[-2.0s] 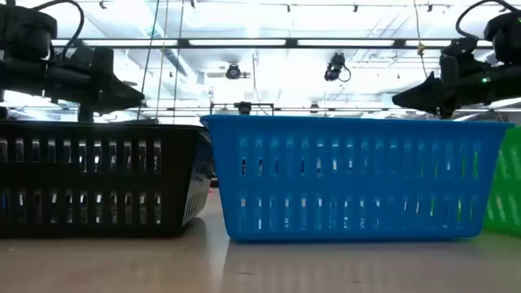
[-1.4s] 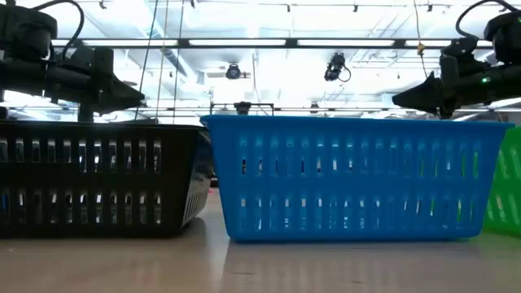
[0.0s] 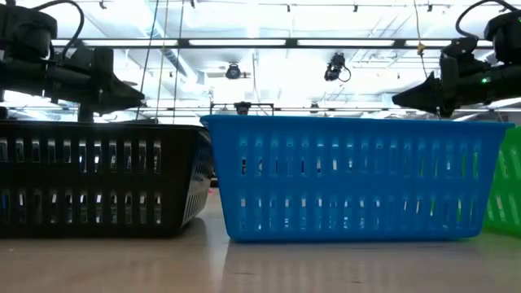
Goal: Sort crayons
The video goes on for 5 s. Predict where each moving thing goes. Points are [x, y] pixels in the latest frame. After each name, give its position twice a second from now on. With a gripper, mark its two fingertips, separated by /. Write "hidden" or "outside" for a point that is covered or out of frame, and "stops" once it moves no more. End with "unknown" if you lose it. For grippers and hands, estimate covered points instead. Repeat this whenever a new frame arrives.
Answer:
robot's left gripper: [141, 104]/[144, 98] [142, 91]/[145, 81] [142, 86]/[144, 77] [150, 56]/[151, 46] [167, 70]/[169, 63] [169, 69]/[172, 59] [176, 69]/[179, 58] [194, 82]/[197, 73] [194, 92]/[197, 84] stops
robot's right gripper: [392, 99]/[394, 101] [409, 28]/[410, 33] [406, 31]/[406, 37] [362, 78]/[363, 81] [363, 124]/[364, 127] [372, 163]/[374, 165] [355, 159]/[358, 161] [354, 159]/[359, 161] [361, 164]/[366, 164] [370, 167]/[375, 167] [380, 191]/[385, 190]

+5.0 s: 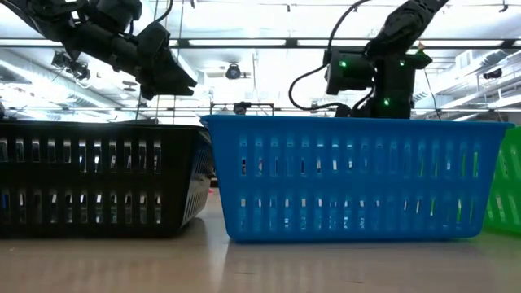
robot's right gripper: [380, 191]/[385, 190] [383, 197]/[385, 196] [366, 180]/[366, 180] [365, 113]/[365, 113] [505, 116]/[503, 117] outside/[503, 144] [431, 107]/[421, 113] [367, 126]/[363, 128] [378, 160]/[374, 159] [398, 193]/[395, 191] [408, 202]/[408, 202]

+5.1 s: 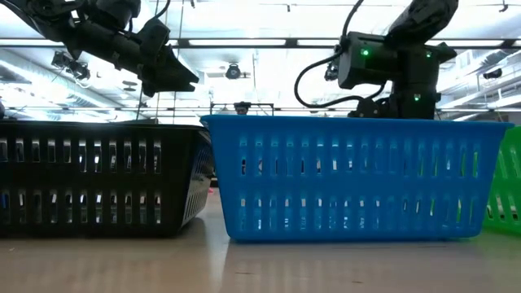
green crayon: hidden hidden hidden [405, 106] [427, 99] hidden hidden hidden hidden hidden hidden
robot's right gripper: [405, 199]/[405, 199] [389, 165]/[389, 165] [377, 123]/[377, 123] [404, 109]/[404, 110] [437, 101]/[436, 101] [496, 85]/[495, 86] outside outside [456, 106]/[448, 110] [415, 132]/[410, 131] [428, 168]/[420, 167]

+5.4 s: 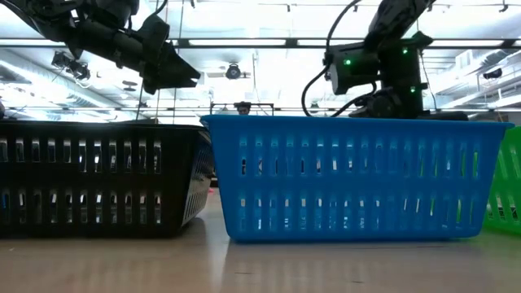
green crayon: hidden hidden hidden hidden hidden [457, 113] [487, 103] hidden hidden hidden hidden
robot's right gripper: [415, 177]/[402, 175] [428, 196]/[414, 193] [427, 198]/[423, 197] [408, 184]/[408, 184] [402, 146]/[402, 146] [450, 117]/[449, 117] outside outside outside [433, 123]/[426, 126] [436, 168]/[433, 167]

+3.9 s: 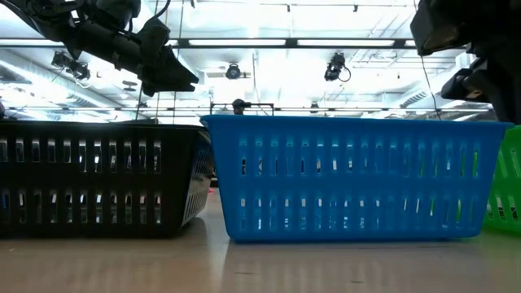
robot's right gripper: outside [463, 119]/[454, 124] [424, 156]/[420, 156] [457, 181]/[455, 179] [467, 178]/[466, 176] [472, 189]/[471, 187] [464, 195]/[464, 193] [463, 195]/[463, 195] [453, 179]/[453, 179] [431, 158]/[431, 158] [436, 103]/[436, 103]

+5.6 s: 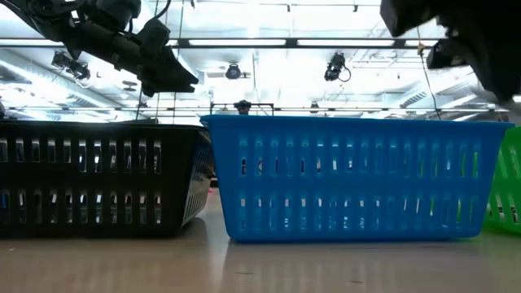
robot's right gripper: [517, 103]/[516, 104] outside [442, 113]/[436, 114] [408, 167]/[407, 165] [415, 176]/[416, 175] [449, 178]/[449, 176] [465, 192]/[463, 190] [470, 194]/[469, 194] [462, 178]/[462, 178] [447, 161]/[447, 161] [448, 143]/[448, 143]

